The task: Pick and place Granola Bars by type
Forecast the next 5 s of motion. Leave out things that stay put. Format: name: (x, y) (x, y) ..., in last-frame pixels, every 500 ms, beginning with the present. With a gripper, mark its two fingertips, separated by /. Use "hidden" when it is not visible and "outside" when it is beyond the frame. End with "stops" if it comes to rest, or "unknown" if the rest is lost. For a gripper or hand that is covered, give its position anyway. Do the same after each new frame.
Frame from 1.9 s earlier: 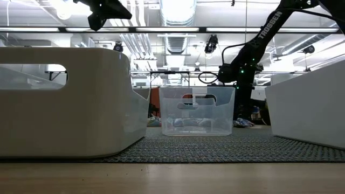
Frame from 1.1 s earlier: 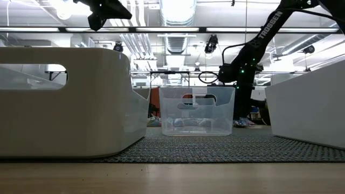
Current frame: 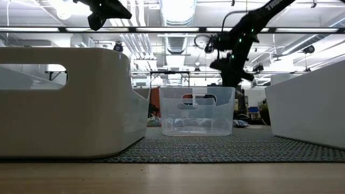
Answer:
red-brown wrapped granola bar: (232, 94) (225, 64) (232, 42) (238, 16) hidden hidden hidden hidden hidden hidden hidden
robot's left gripper: (132, 17)/(132, 17) (132, 17)/(132, 17) (132, 17)/(132, 17) (132, 17)/(132, 17) (132, 17)/(132, 17) (132, 17)/(132, 17) (132, 17)/(132, 17) (132, 12)/(132, 12) outside outside outside
robot's right gripper: (224, 93)/(225, 94) (220, 66)/(221, 66) (226, 44)/(227, 45) (232, 16)/(232, 18) outside outside outside outside outside outside outside

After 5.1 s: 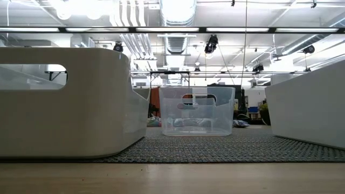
red-brown wrapped granola bar: hidden hidden hidden (160, 1) (155, 9) (138, 16) (122, 28) (110, 47) (112, 66) (110, 67) hidden
robot's right gripper: outside outside outside outside (149, 7)/(149, 11) (136, 15)/(136, 19) (96, 20)/(97, 25) (94, 46)/(96, 50) (105, 68)/(107, 72) (103, 68)/(105, 72) (102, 65)/(106, 73)

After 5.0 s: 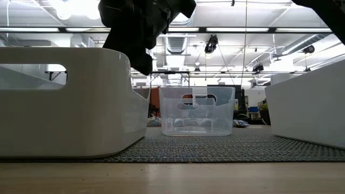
robot's right gripper: (102, 65)/(106, 73) (101, 63)/(106, 75) (105, 65)/(105, 66) (112, 6)/(112, 6) outside outside outside outside outside outside outside

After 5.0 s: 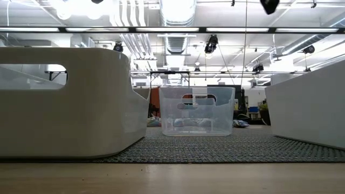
robot's left gripper: outside outside (134, 4)/outside (135, 21)/(140, 14) (138, 33)/(145, 27) (132, 46)/(143, 42) (135, 63)/(147, 60) (127, 82)/(140, 83) (129, 94)/(142, 96) (124, 101)/(137, 103) (131, 105)/(144, 106)
robot's right gripper: outside outside (258, 0)/(258, 0) (258, 1)/(258, 1) (258, 6)/(258, 6) stops

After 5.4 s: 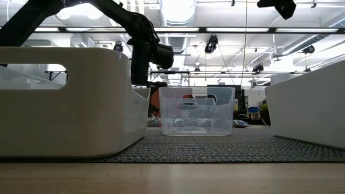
blue wrapped granola bar: hidden hidden hidden hidden hidden hidden hidden hidden (149, 78) (161, 36) hidden
robot's left gripper: (127, 108)/(140, 109) (122, 111)/(136, 111) (126, 114)/(139, 113) (124, 120)/(138, 119) (125, 125)/(138, 123) (125, 125)/(138, 124) (129, 125)/(132, 124) (132, 120)/(134, 120) (148, 78)/(149, 78) (167, 31)/(168, 29) outside

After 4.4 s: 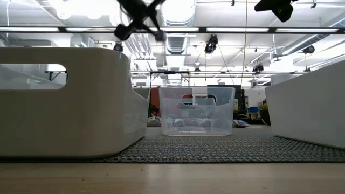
blue wrapped granola bar: (161, 36) hidden hidden (192, 31) (192, 77) (190, 97) (188, 116) (188, 124) stops
robot's left gripper: (162, 39)/(163, 38) outside outside (195, 37)/(197, 36) (189, 78)/(191, 77) (179, 82)/(182, 80) (179, 82)/(186, 78) (183, 57)/(183, 57) outside outside outside
robot's right gripper: (255, 10)/(255, 10) (255, 10)/(255, 10) (255, 10)/(255, 10) (255, 11)/(255, 11) (254, 12)/(254, 12) (254, 12)/(254, 12) (254, 11)/(254, 11) (254, 11)/(254, 11) (254, 12)/(254, 12) (240, 10)/(240, 10) outside

